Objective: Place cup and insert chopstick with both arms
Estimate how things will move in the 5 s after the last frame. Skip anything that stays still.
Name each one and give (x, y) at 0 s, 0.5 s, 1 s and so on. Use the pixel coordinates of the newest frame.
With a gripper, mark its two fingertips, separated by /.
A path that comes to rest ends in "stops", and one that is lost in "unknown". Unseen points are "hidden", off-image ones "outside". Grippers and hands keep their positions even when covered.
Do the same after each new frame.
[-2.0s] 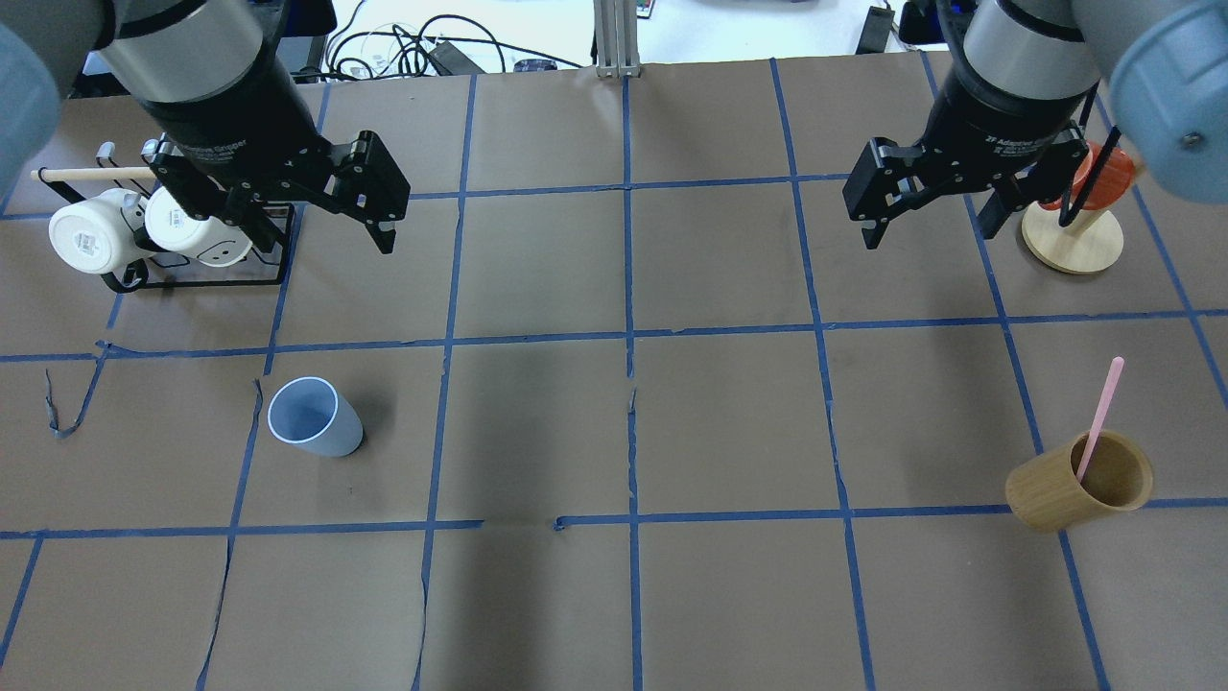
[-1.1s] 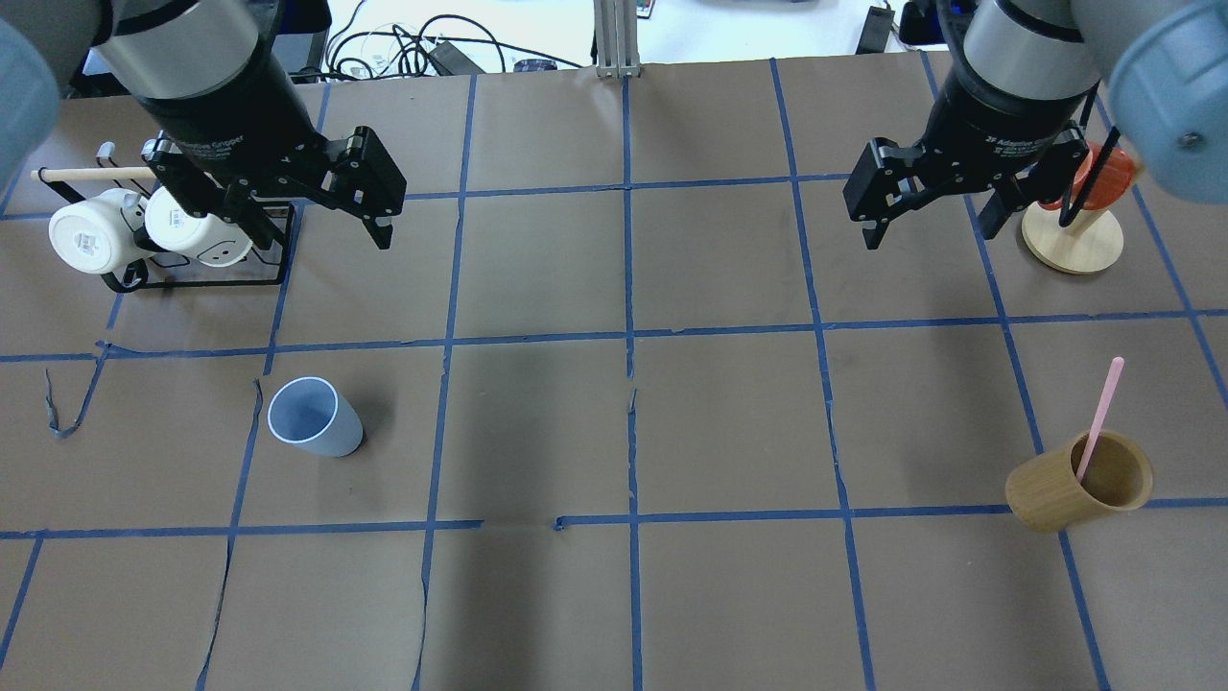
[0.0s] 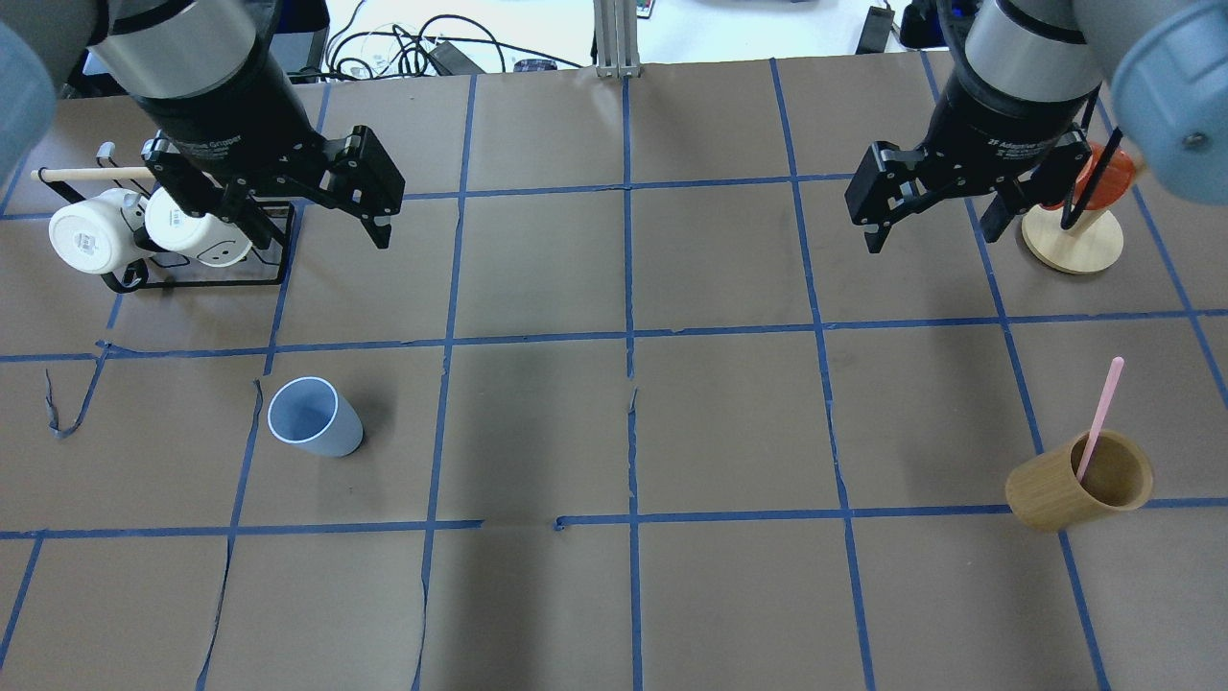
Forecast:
robot's left gripper: (273, 241)/(381, 239) (273, 242)/(381, 240) (272, 242)/(381, 240) (273, 250)/(382, 248) (274, 257)/(383, 255) (273, 259)/(382, 258) (274, 271)/(383, 270) (273, 283)/(382, 282) stops
robot's right gripper: (874, 245)/(980, 236) (876, 248)/(982, 238) (878, 248)/(983, 239) (894, 250)/(1000, 240) (986, 279)/(1078, 254) (1075, 284)/(1144, 252) (1095, 315)/(1150, 282) (1090, 362)/(1137, 327) (1081, 369)/(1112, 347) (1075, 359)/(1090, 349) (1075, 362)/(1095, 348)

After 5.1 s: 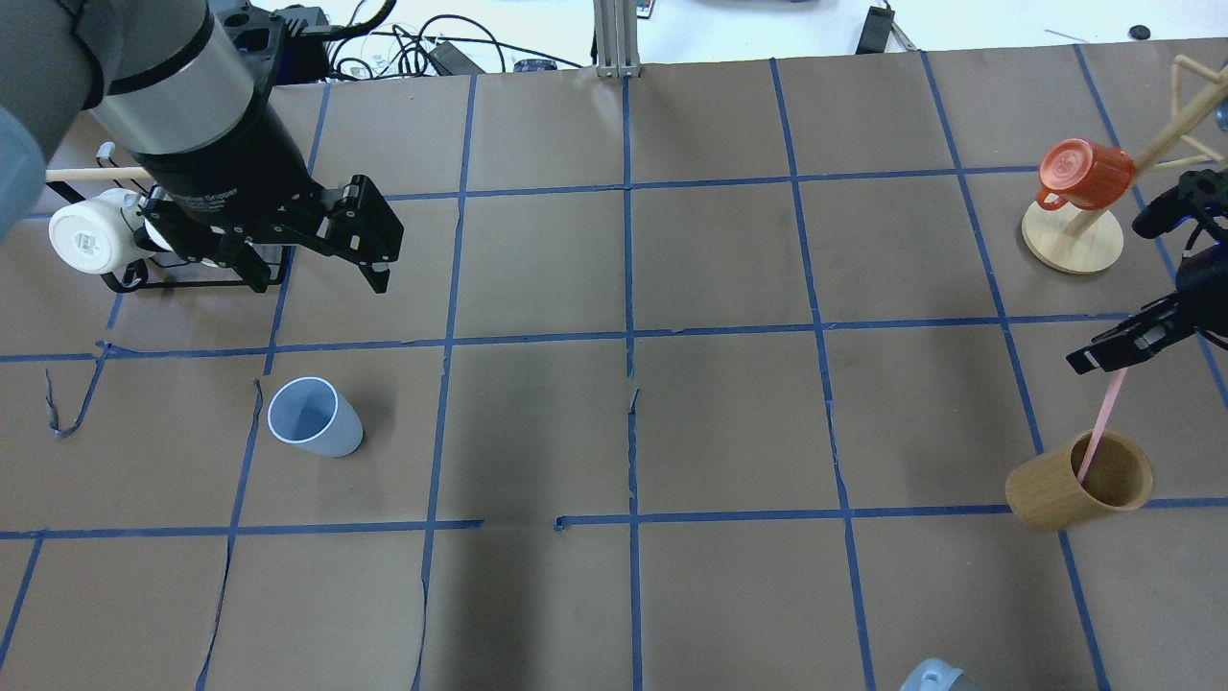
light blue cup: (315, 417) (315, 417) (315, 417) (315, 417) (315, 417) (315, 417) (315, 417) (314, 416) (311, 414) (308, 407) (323, 377)
pink chopstick: (1098, 434) (1096, 436) (1096, 436) (1098, 436) (1101, 434) (1108, 421) (1116, 390) (1128, 363) (1128, 336) (1086, 300) (995, 264)
robot's left gripper: (271, 284)/(380, 283) (270, 283)/(380, 282) (270, 283)/(379, 282) (271, 284)/(380, 283) (267, 296)/(375, 299) (260, 351)/(353, 357) (283, 387)/(362, 397) (291, 388)/(365, 398) (311, 406)/(361, 414) (335, 404)/(338, 404) (346, 374)/(350, 375)
robot's right gripper: (1075, 364)/(1097, 350) (1080, 386)/(1106, 368) (1086, 388)/(1106, 375) (1087, 385)/(1102, 376) (1095, 377)/(1100, 374) (1114, 348)/(1119, 345) (1121, 311)/(1126, 308) (1146, 285)/(1152, 282) (1172, 249)/(1178, 247) (1108, 215)/(1114, 214) (995, 180)/(1002, 178)

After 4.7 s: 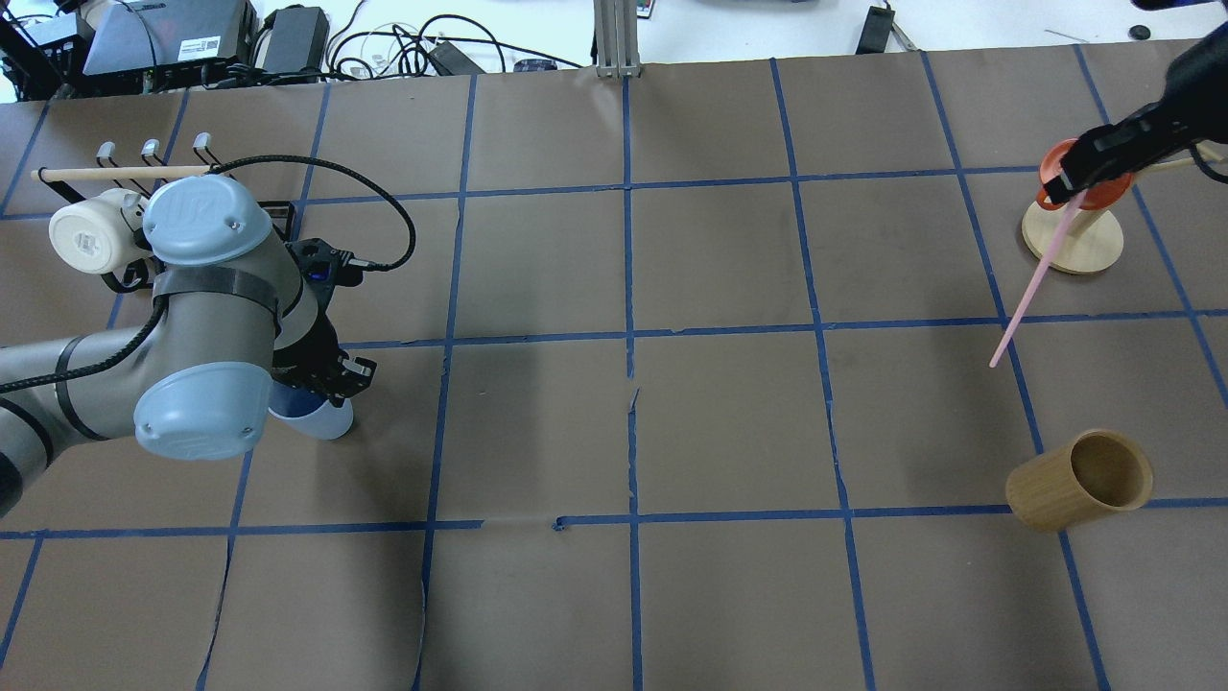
light blue cup: (307, 401) (335, 358) (437, 321) (543, 285) (611, 271) (623, 269) (633, 268) stops
pink chopstick: (1038, 278) (961, 253) (935, 250) (913, 248) (913, 249) (913, 249) (913, 248) (872, 235) (793, 213) (715, 190) (671, 206)
robot's left gripper: (336, 396)/(339, 396) (363, 350)/(367, 350) (460, 303)/(464, 303) (569, 267)/(572, 266) (636, 251)/(639, 250) (650, 258)/(655, 257) (623, 256)/(684, 238) (596, 225)/(673, 207) (514, 218)/(608, 208) (443, 274)/(549, 266) (363, 283)/(470, 274)
robot's right gripper: (1051, 196)/(1058, 194) (968, 172)/(975, 170) (922, 164)/(930, 162) (917, 168)/(924, 166) (916, 171)/(923, 170) (916, 172)/(923, 170) (916, 172)/(923, 170) (915, 158)/(923, 157) (811, 120)/(819, 118) (708, 112)/(716, 109) (667, 133)/(675, 130)

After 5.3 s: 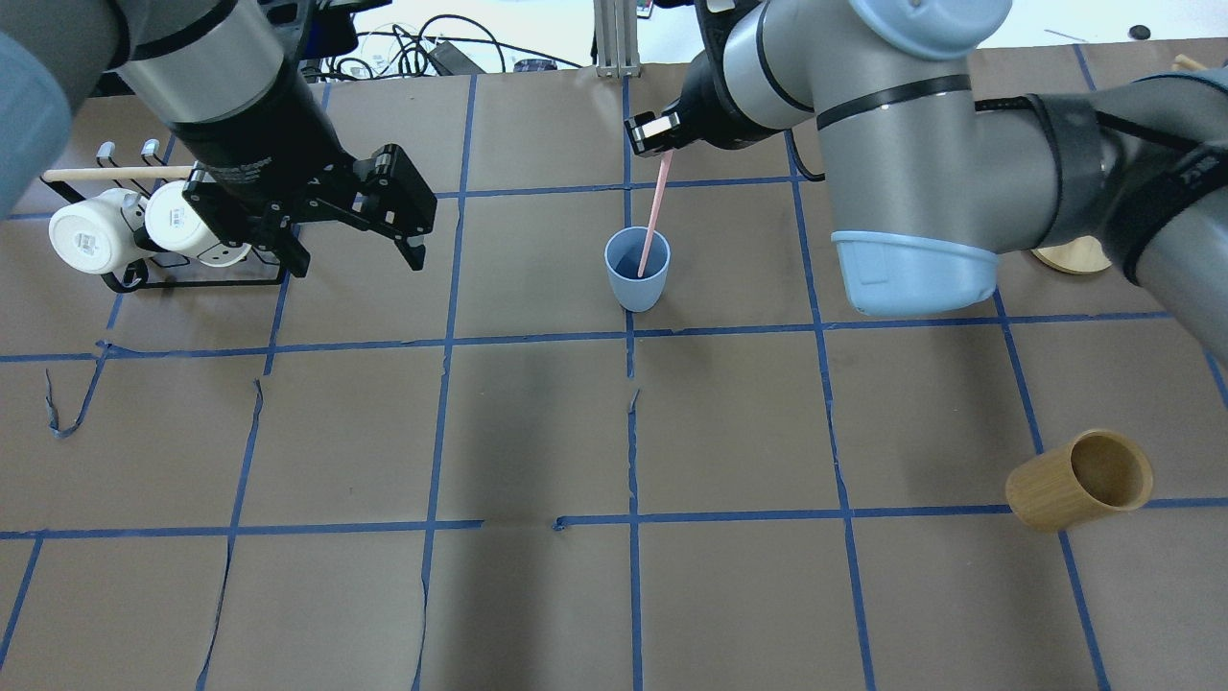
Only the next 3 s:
pink chopstick: (652, 219) (643, 222) (657, 239) (672, 255) stops
robot's left gripper: (311, 269)/(417, 261) (288, 272)/(393, 263) (288, 314)/(393, 307) stops
robot's right gripper: (652, 144)/(660, 142) (642, 148)/(649, 146) (645, 164)/(652, 161) (635, 163)/(674, 155) (652, 140)/(738, 129) (792, 199)/(885, 188) (867, 252)/(968, 242)

